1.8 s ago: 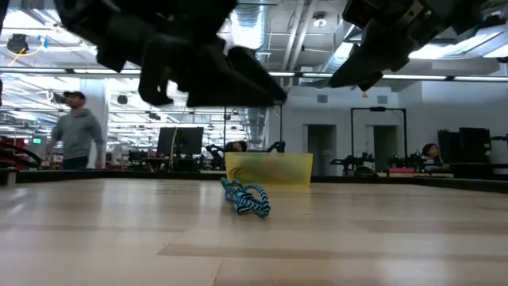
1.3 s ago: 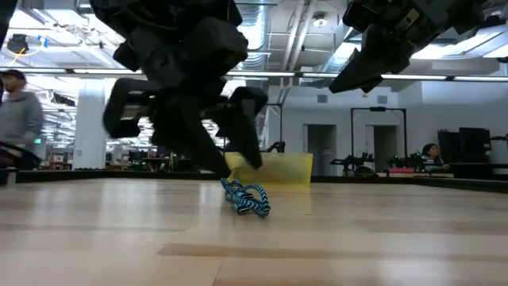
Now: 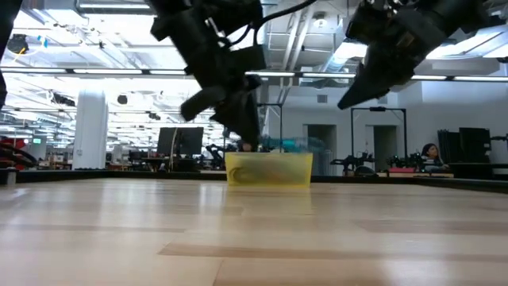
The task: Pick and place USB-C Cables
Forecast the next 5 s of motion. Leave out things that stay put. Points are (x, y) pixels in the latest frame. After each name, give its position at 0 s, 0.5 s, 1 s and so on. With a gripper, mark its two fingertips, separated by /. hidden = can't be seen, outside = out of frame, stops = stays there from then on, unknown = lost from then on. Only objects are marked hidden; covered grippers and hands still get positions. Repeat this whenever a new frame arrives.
blue and black braided cable: (286, 145) (271, 124) (268, 168) stops
robot's left gripper: (257, 145)/(257, 145) (260, 127)/(260, 127) (258, 131)/(259, 135) (294, 109)/(296, 108) (317, 81)/(317, 78) (376, 61)/(380, 57) outside outside outside outside outside
robot's right gripper: (343, 102)/(341, 106) (346, 107)/(345, 110) (347, 107)/(345, 110) (340, 101)/(339, 104) (327, 100)/(327, 103) (394, 104)/(394, 108) outside outside outside outside outside

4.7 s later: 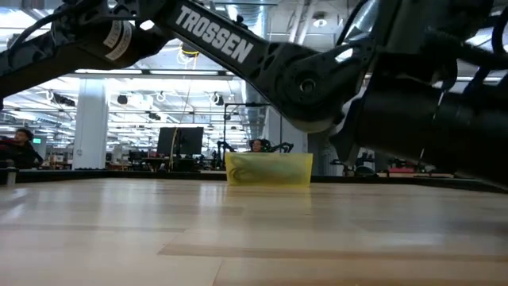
black coiled cable: hidden hidden hidden (502, 199) (359, 124) (288, 130) (273, 150) (271, 166) stops
robot's left gripper: outside outside outside (498, 198)/(498, 198) (329, 128)/(329, 128) (266, 129)/(266, 129) (254, 139)/(254, 139) (254, 137)/(257, 137) (240, 84)/(240, 84) (196, 48)/(196, 48) (167, 33)/(167, 33)
robot's right gripper: outside outside outside outside outside outside outside (431, 137)/(432, 138) (379, 100)/(379, 101) (307, 65)/(307, 66) (317, 16)/(317, 17)

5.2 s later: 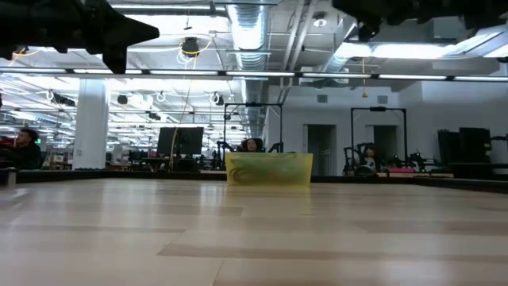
robot's left gripper: (160, 32)/(160, 32) (156, 36)/(156, 36) (154, 45)/(154, 45) (142, 36)/(142, 36) (140, 45)/(140, 45) (137, 43)/(137, 43) (136, 54)/(136, 54) (126, 59)/(126, 59) (125, 74)/(125, 74) stops
robot's right gripper: (334, 5)/(334, 6) (373, 9)/(372, 10) (377, 30)/(376, 31) (389, 27)/(388, 28) (403, 42)/(402, 43) (406, 49)/(405, 50) (408, 63)/(406, 64) (402, 71)/(401, 73) stops

